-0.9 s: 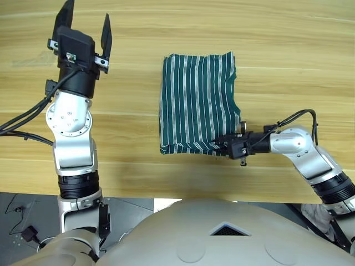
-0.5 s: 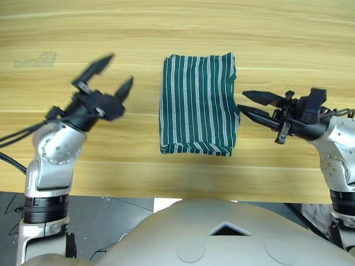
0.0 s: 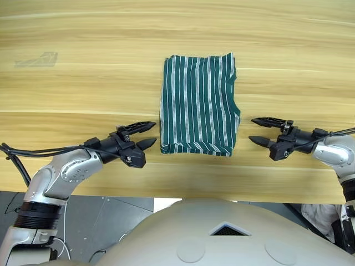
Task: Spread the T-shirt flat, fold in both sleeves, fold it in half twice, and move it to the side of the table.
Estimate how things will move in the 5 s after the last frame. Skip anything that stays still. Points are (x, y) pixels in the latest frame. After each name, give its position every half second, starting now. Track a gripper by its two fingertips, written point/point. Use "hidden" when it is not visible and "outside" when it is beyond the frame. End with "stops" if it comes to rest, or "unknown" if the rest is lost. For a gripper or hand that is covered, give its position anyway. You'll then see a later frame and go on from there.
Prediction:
green striped T-shirt: (199, 105) (199, 105) (199, 105) (197, 106) (196, 123) (197, 139) (198, 136) (200, 129) stops
left gripper: (156, 123)/(157, 139) (163, 128)/(163, 143) (169, 133)/(168, 146) (167, 141)/(166, 144) (160, 162)/(160, 166) (155, 164)/(155, 169) (156, 139)/(156, 144) (151, 106)/(157, 117) (97, 39)/(124, 55) (57, 14)/(90, 19) (70, 25)/(101, 30)
right gripper: (251, 120)/(248, 137) (235, 129)/(235, 145) (223, 137)/(223, 150) (222, 145)/(222, 148) (236, 145)/(236, 149) (243, 143)/(243, 148) (235, 121)/(234, 127) (238, 88)/(235, 94) (240, 73)/(235, 80) (185, 109)/(186, 121) (181, 111)/(181, 118)

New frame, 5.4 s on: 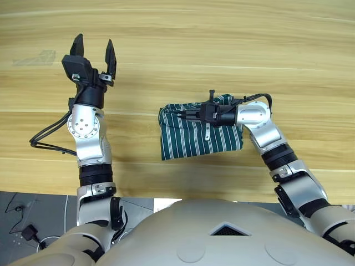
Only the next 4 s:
green striped T-shirt: (201, 128) (200, 124) (198, 119) (207, 112) (217, 105) (226, 99) (240, 94) (254, 89) (266, 85)
left gripper: (81, 33)/(110, 39) (96, 37)/(123, 44) (106, 40)/(133, 48) (99, 39)/(127, 46) (92, 39)/(120, 44) (85, 38)/(114, 42) (96, 31)/(126, 35) (106, 24)/(138, 29) (115, 18)/(148, 24)
right gripper: (177, 112)/(177, 116) (178, 92)/(177, 98) (183, 69)/(179, 79) (197, 68)/(195, 76) (212, 68)/(210, 74) (227, 68)/(226, 71) (255, 52)/(250, 54) (283, 36)/(273, 37) (306, 24)/(292, 23)

